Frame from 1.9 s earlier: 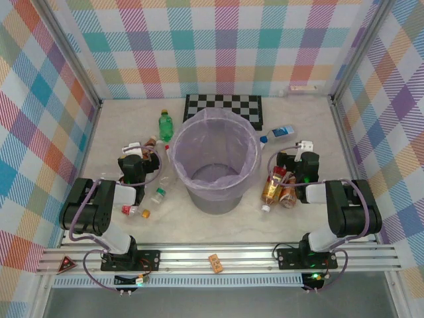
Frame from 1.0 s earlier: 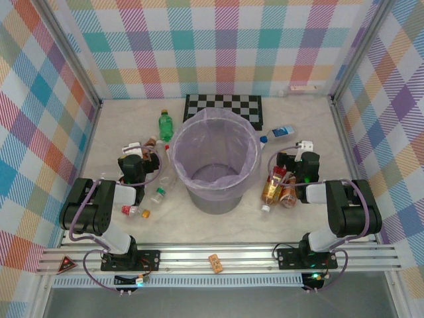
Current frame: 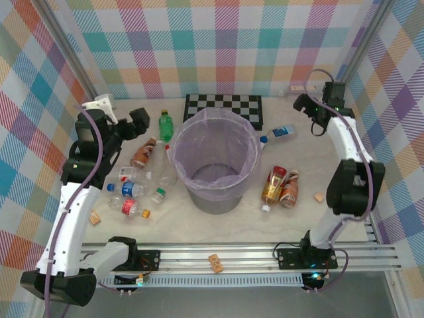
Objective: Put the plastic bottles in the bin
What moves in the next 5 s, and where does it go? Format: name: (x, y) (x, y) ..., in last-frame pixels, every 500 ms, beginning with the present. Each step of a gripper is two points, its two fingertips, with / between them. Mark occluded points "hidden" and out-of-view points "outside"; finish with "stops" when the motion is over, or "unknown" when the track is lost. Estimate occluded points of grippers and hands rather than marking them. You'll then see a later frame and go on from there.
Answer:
clear bottle with pale label: (299, 91) (299, 91) (299, 91) (299, 91) (300, 93) (303, 102) (302, 105) stops
robot's left gripper: (117, 120)/(143, 112) (158, 135)/(180, 132) (165, 137)/(187, 135) (158, 135)/(182, 131) (155, 134)/(179, 129) stops
robot's right gripper: (299, 104)/(318, 116) (295, 94)/(305, 112) (290, 90)/(293, 107) (297, 85)/(296, 101) (297, 91)/(296, 99) (306, 109)/(304, 118) (312, 108)/(311, 125) (310, 94)/(312, 114) (302, 98)/(304, 117) (304, 97)/(305, 116) (305, 101)/(305, 114)

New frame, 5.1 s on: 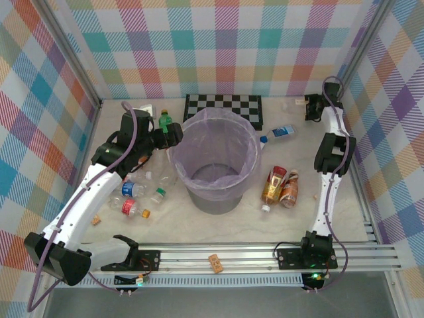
clear bottle with pale label: (301, 105) (296, 90) (292, 75) (256, 92) (212, 134) (216, 156) (216, 168) (214, 173) stops
robot's left gripper: (153, 135)/(178, 130) (154, 135)/(178, 130) (152, 140)/(175, 136) (163, 150)/(182, 146) (167, 151)/(180, 148) (168, 152)/(181, 149) (170, 150)/(183, 147) stops
robot's right gripper: (305, 101)/(305, 114) (311, 104)/(313, 117) (309, 69)/(314, 82) (246, 87)/(258, 91) (210, 138)/(221, 132) (215, 162)/(224, 155) (213, 177)/(221, 170) (207, 181)/(218, 172) (206, 177)/(220, 166) (207, 147)/(228, 131) (281, 115)/(307, 122)

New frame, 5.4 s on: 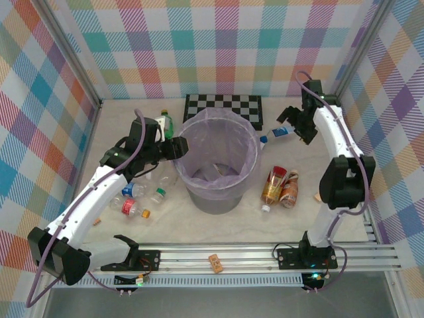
clear bottle with blue cap: (279, 134) (279, 134) (279, 134) (281, 131) (287, 115) (275, 95) (239, 113) (226, 144) (225, 160) (224, 166) (227, 166)
robot's right gripper: (282, 124)/(300, 138) (281, 124)/(291, 142) (276, 125)/(284, 142) (279, 130)/(283, 139) (287, 111)/(293, 121) (278, 88)/(286, 93) (228, 115)/(237, 112) (217, 150)/(225, 145) (218, 165)/(226, 161) (217, 172)/(227, 166) (215, 169)/(230, 160)

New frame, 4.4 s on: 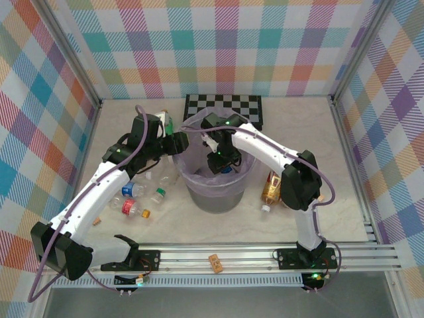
blue-label bottle with white cap: hidden hidden (252, 136) (252, 136) (252, 136) (252, 136) (252, 136) hidden hidden (255, 132) (238, 142)
robot's right gripper: (218, 170)/(226, 165) (215, 171)/(229, 163) (215, 154)/(231, 144) (260, 102)/(279, 97) (268, 111)/(284, 111) (250, 132)/(264, 129) (241, 136)/(254, 132) (239, 141)/(251, 137) (242, 141)/(253, 138) (265, 120)/(277, 120) (256, 113)/(269, 111)

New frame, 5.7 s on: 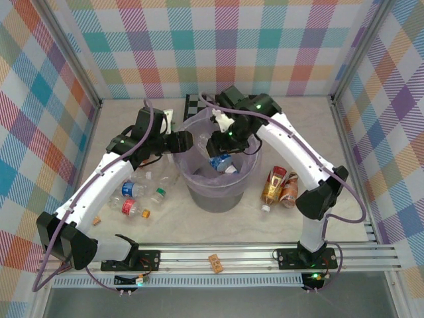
blue-label bottle with white cap: (216, 155) (214, 163) (211, 171) (211, 176) hidden hidden hidden hidden hidden hidden hidden
brown bottle with cream cap: (290, 189) (290, 189) (290, 189) (290, 189) (290, 189) (290, 189) (290, 189) (290, 189) (290, 189) (286, 175) (278, 151)
robot's right gripper: (213, 155)/(224, 153) (209, 169)/(220, 168) (205, 175)/(215, 176) (203, 179)/(217, 181) (202, 179)/(219, 180) (205, 157)/(223, 155) (265, 125)/(287, 127) (289, 167)/(309, 173) (286, 184)/(303, 191) (285, 190)/(298, 195) (287, 179)/(298, 184)

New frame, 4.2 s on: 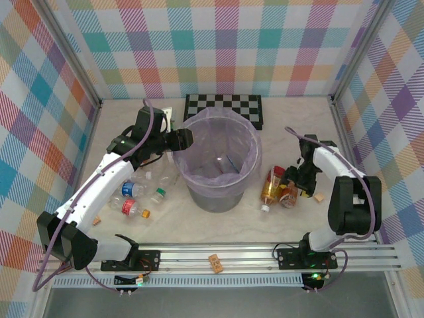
brown bottle with cream cap: (290, 189) (282, 166) (275, 142) (267, 118) (219, 140) (209, 160) (206, 166) (209, 171) (211, 173) stops
gold bottle with red label: (272, 187) (269, 187) (266, 187) stops
robot's right gripper: (284, 187)/(300, 194) (286, 189)/(297, 195) (288, 160)/(298, 165) (261, 127)/(272, 128) (215, 148)/(226, 146) (209, 170)/(219, 169) (203, 177)/(213, 177) (200, 180)/(215, 182) (198, 175)/(214, 177) (207, 157)/(226, 156) (279, 133)/(299, 139)

